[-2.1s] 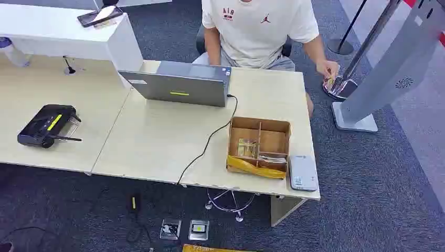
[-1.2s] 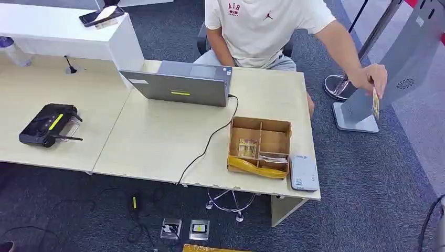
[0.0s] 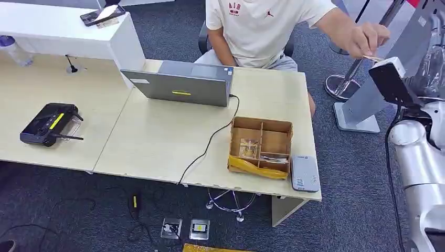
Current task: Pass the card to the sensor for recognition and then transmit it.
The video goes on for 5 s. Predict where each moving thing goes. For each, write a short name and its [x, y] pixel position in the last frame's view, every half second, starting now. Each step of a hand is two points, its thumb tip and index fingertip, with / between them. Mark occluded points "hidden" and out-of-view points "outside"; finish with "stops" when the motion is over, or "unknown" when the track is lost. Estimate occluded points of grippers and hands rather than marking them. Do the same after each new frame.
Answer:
yellow printed card: [379, 61] [381, 58] [376, 70] [348, 120] [328, 153] [318, 160] [312, 161] [318, 136] [331, 94] [324, 70] [300, 75]
human hand: [362, 56]/[371, 56] [353, 63]/[361, 60] [281, 102]/[286, 104] [282, 103]/[287, 106] [282, 104]/[286, 106] [282, 104]/[286, 107] [282, 104]/[286, 107] [291, 97]/[298, 99] [306, 84]/[317, 86] [308, 72]/[317, 75] [294, 75]/[299, 79]
five-fingered robot hand: [398, 69]/[424, 33] [388, 61]/[394, 49] [382, 72]/[386, 59] [353, 122]/[353, 110] [332, 155]/[331, 144] [322, 162]/[320, 151] [315, 163]/[313, 152] [321, 138]/[318, 127] [335, 96]/[332, 83] [328, 73]/[327, 59] [308, 83]/[313, 62]

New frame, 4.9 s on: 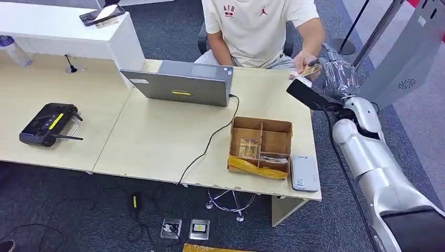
yellow printed card: [309, 70] [264, 92] stops
human hand: [300, 72]/[306, 75] [269, 86]/[272, 92] [273, 108]/[278, 110] stops
five-fingered robot hand: [313, 79]/[314, 62] [291, 97]/[308, 60] [284, 123]/[301, 89] [286, 148]/[303, 108] [285, 160]/[303, 120] [276, 165]/[295, 131] [269, 166]/[286, 135] [267, 163]/[279, 132] [268, 162]/[275, 138] [270, 162]/[272, 146] [272, 161]/[272, 153]

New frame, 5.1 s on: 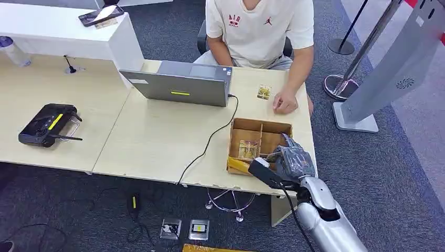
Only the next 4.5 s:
yellow printed card: [274, 156] [295, 123] [317, 94] [314, 61] [300, 64] [299, 101] [285, 143] [273, 153] [275, 153] [272, 161]
human hand: [274, 107]/[278, 110] [280, 99]/[285, 102] [299, 82]/[306, 93] [298, 60]/[306, 67] [291, 65]/[299, 68] [302, 95]/[304, 102] [290, 135]/[291, 143] [280, 148]/[280, 157] [275, 133]/[281, 148] [254, 128]/[259, 139]
five-fingered robot hand: [273, 161]/[272, 154] [297, 128]/[296, 117] [321, 97]/[320, 85] [317, 63]/[317, 50] [300, 71]/[304, 49] [335, 75]/[356, 31] outside outside outside outside

